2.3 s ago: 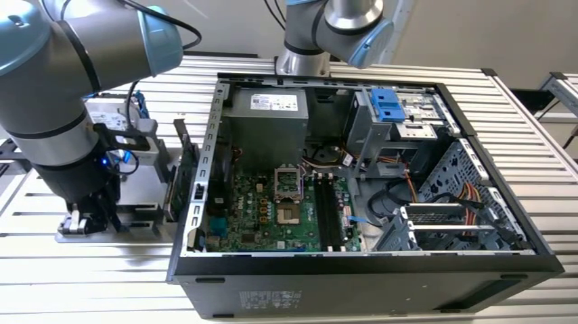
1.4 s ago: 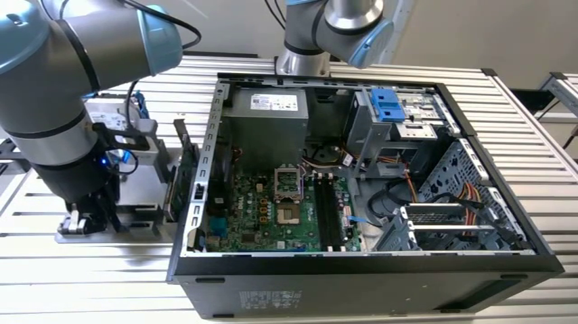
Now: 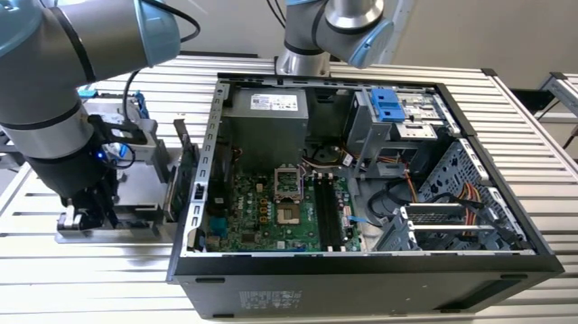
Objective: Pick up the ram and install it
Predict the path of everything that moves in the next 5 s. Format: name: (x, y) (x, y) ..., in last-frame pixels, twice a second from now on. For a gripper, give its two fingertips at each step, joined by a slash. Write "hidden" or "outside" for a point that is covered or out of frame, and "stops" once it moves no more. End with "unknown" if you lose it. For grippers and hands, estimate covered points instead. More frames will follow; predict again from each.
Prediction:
RAM stick: (107, 224) (107, 223) (106, 222) (105, 221) (104, 220) (103, 219) (102, 218) (101, 217) stops
gripper: (109, 226)/(109, 226) (108, 225)/(108, 225) (107, 224)/(107, 224) (107, 223)/(107, 223) (106, 222)/(106, 222) (105, 221)/(105, 221) (105, 220)/(105, 220) (104, 219)/(104, 219) stops

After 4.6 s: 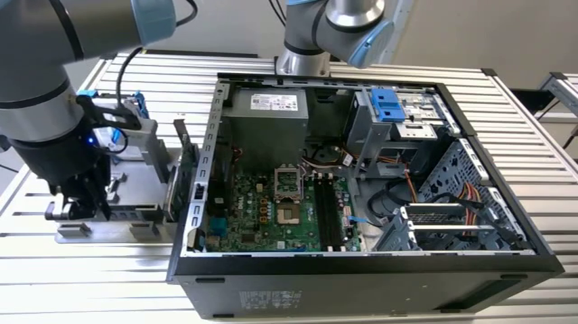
RAM stick: (99, 215) (98, 214) (97, 213) (96, 212) (94, 210) (92, 209) (91, 207) (89, 206) (87, 205) (86, 203) (84, 201)
gripper: (102, 217)/(102, 217) (101, 216)/(101, 216) (100, 214)/(100, 214) (99, 213)/(99, 213) (98, 211)/(98, 211) (97, 210)/(97, 210) (95, 208)/(95, 208) (94, 207)/(94, 207) (93, 206)/(93, 206) stops

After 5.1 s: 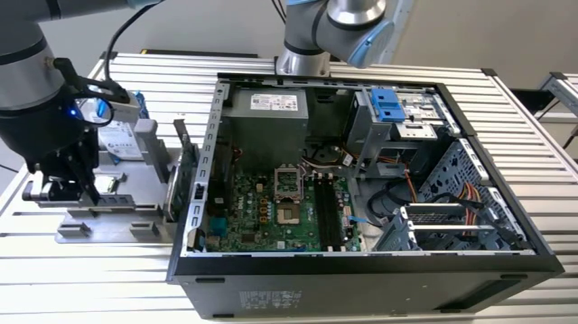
RAM stick: (83, 201) (81, 199) (80, 197) (78, 196) (76, 194) (75, 193) (74, 191) (73, 190) stops
gripper: (90, 202)/(90, 202) (88, 200)/(88, 200) (87, 198)/(87, 198) (86, 197)/(86, 197) (84, 195)/(84, 195) (83, 194)/(83, 194) (82, 193)/(82, 193) (81, 191)/(81, 191) stops

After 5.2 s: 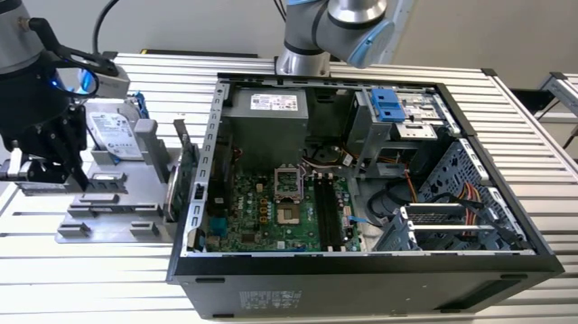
RAM stick: (70, 187) (70, 186) (68, 184) (67, 182) (65, 180) (64, 178) (62, 176) (61, 175) stops
gripper: (78, 187)/(78, 187) (77, 186)/(77, 186) (76, 185)/(76, 185) (75, 184)/(75, 184) (73, 181)/(73, 181) (72, 179)/(72, 179) (71, 177)/(71, 177) (70, 176)/(70, 176) stops

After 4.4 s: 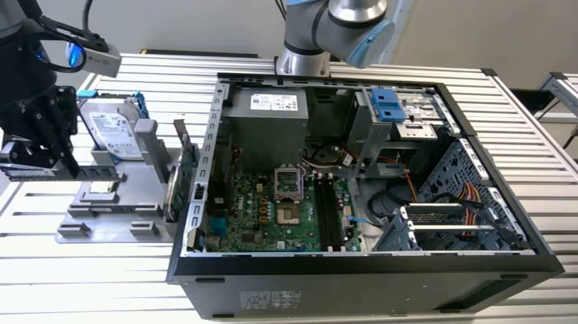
RAM stick: (59, 173) (58, 172) (58, 172) (57, 171) (56, 170) (55, 167) (54, 166) (52, 164) (51, 162) (49, 161) (47, 158)
gripper: (68, 174)/(68, 174) (68, 173)/(68, 173) (67, 173)/(67, 173) (67, 173)/(67, 173) (66, 171)/(66, 171) (64, 169)/(64, 169) (63, 166)/(63, 166) (61, 164)/(61, 164) (60, 163)/(60, 163) (58, 161)/(58, 161) (56, 158)/(56, 158)

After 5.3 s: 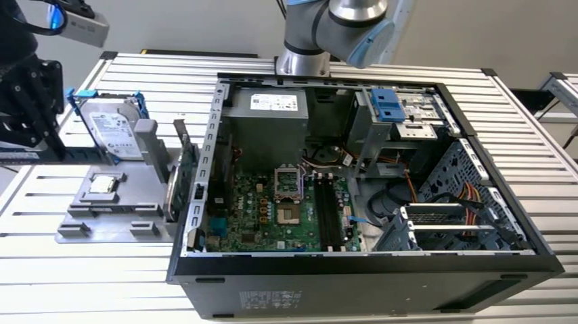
RAM stick: (45, 156) (43, 153) (42, 152) (42, 152) (46, 152) (51, 152) (55, 152) (61, 152) (66, 152) (72, 152) (81, 152)
gripper: (55, 156)/(55, 156) (53, 154)/(53, 154) (53, 152)/(53, 152) (54, 152)/(54, 152) (58, 152)/(58, 152) (62, 152)/(62, 152) (66, 152)/(66, 152) (71, 152)/(71, 152) (77, 153)/(77, 153) (82, 153)/(82, 153) (88, 153)/(88, 153)

